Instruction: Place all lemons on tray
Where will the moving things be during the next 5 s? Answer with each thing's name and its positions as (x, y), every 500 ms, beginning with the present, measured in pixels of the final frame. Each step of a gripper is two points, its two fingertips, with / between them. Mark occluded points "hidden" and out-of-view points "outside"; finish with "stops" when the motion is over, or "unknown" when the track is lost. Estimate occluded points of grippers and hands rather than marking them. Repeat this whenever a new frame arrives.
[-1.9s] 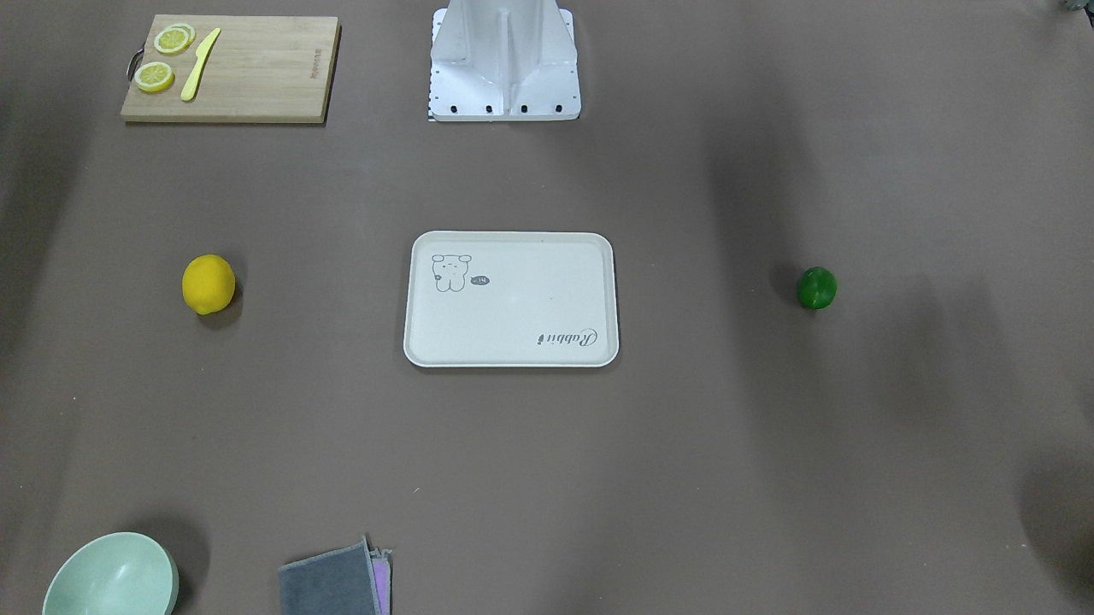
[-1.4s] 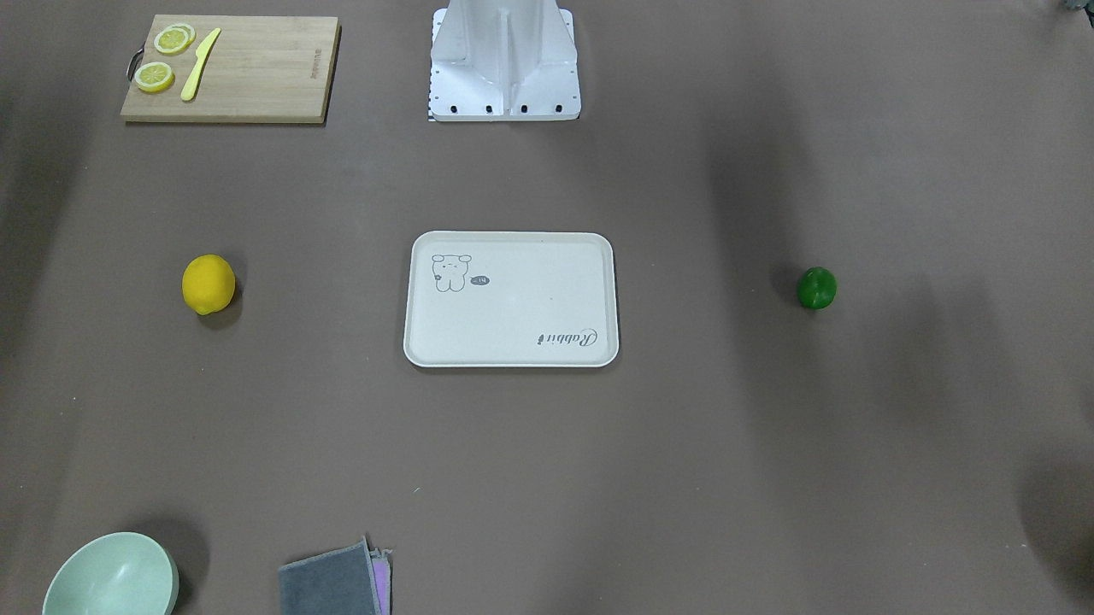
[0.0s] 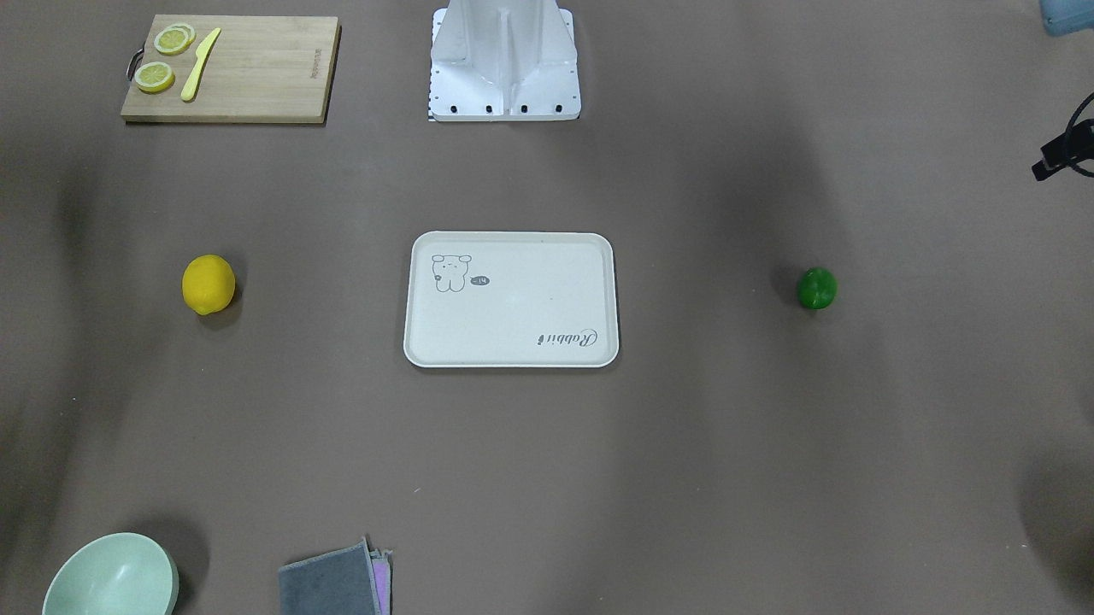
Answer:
yellow lemon: (209, 284) (209, 284) (209, 284) (209, 284) (209, 284) (209, 285) (234, 291) (281, 301) (328, 311) (376, 315) (410, 313)
green lime: (817, 289) (817, 289) (817, 289) (817, 289) (817, 289) (817, 289) (829, 279) (853, 262) (876, 244) (904, 217) (921, 197)
robot's left gripper: (1060, 176)/(998, 188) (952, 200)/(896, 215) (891, 231)/(838, 247) (863, 255)/(806, 263) (864, 271)/(809, 271) (856, 278)/(803, 277) (844, 278)/(801, 278) (835, 273)/(806, 273) (871, 256)/(842, 256) (924, 199)/(892, 200) (948, 173)/(915, 177)
robot's right gripper: (50, 250)/outside (167, 258)/(105, 265) (200, 264)/(139, 273) (221, 277)/(160, 285) (238, 283)/(178, 291) (239, 285)/(180, 293) (240, 286)/(190, 292) (250, 285)/(209, 292) (329, 297)/(288, 311) (400, 316)/(358, 329) (456, 307)/(414, 311)

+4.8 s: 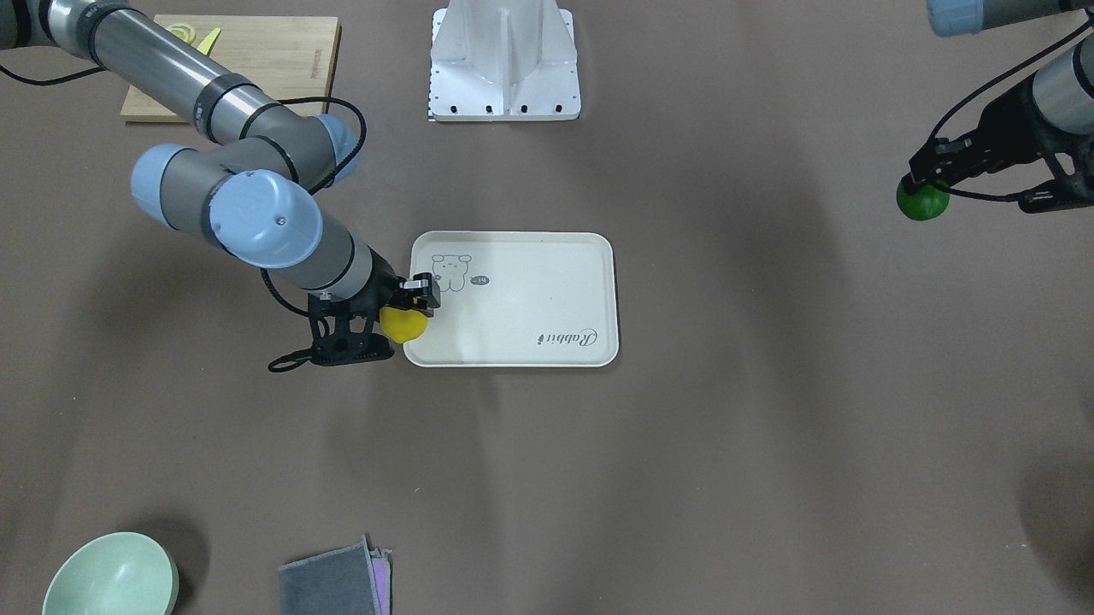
yellow lemon: (403, 314) (418, 312) (432, 309) (443, 307) stops
green lime: (923, 196) (918, 197) (913, 198) (884, 204) (790, 224) (695, 245) (617, 268) (588, 292) (574, 298) (568, 297) (561, 296)
robot's left gripper: (938, 181)/(906, 185) (956, 166)/(922, 171) (933, 178)/(899, 183) (877, 186)/(843, 191) (807, 203)/(773, 211) (699, 225)/(668, 234) (632, 251)/(601, 261) (597, 280)/(568, 289) (582, 283)/(553, 292) (575, 278)/(545, 288) (589, 261)/(533, 277)
robot's right gripper: (433, 314)/(390, 319) (468, 304)/(427, 307) (467, 305)/(426, 309) (453, 324)/(392, 326) (370, 332)/(307, 340) (261, 270)/(202, 297) (150, 246)/(90, 284) (31, 254)/outside outside outside outside

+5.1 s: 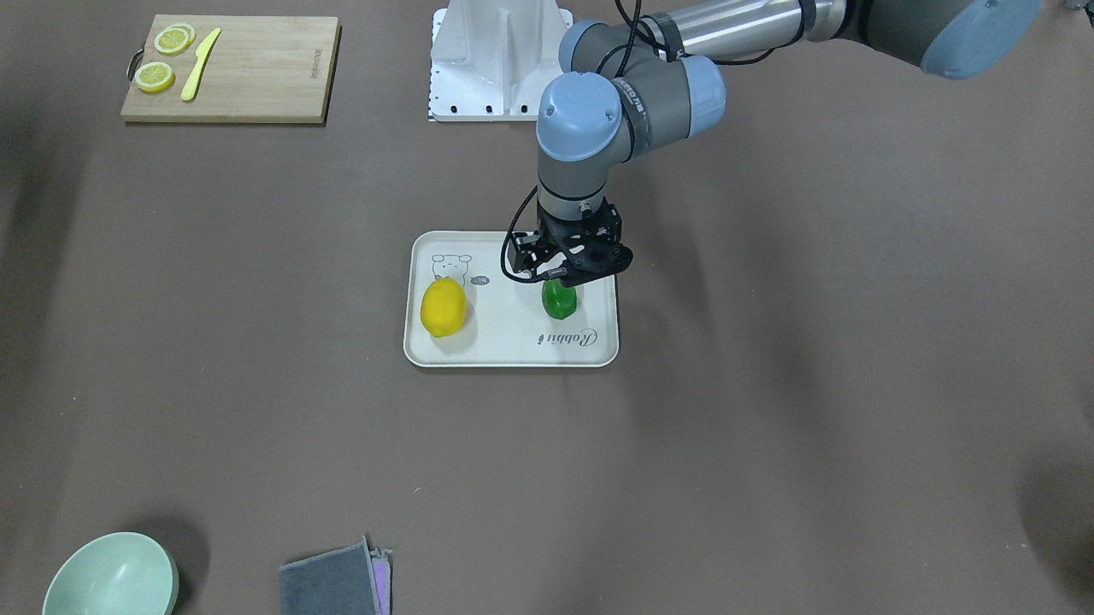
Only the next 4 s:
robot's left gripper: (591, 258)/(536, 274) (686, 234)/(625, 246) (818, 246)/(752, 250) (922, 247)/(860, 246) (1041, 201)/(982, 202) outside/(1068, 179) outside outside outside

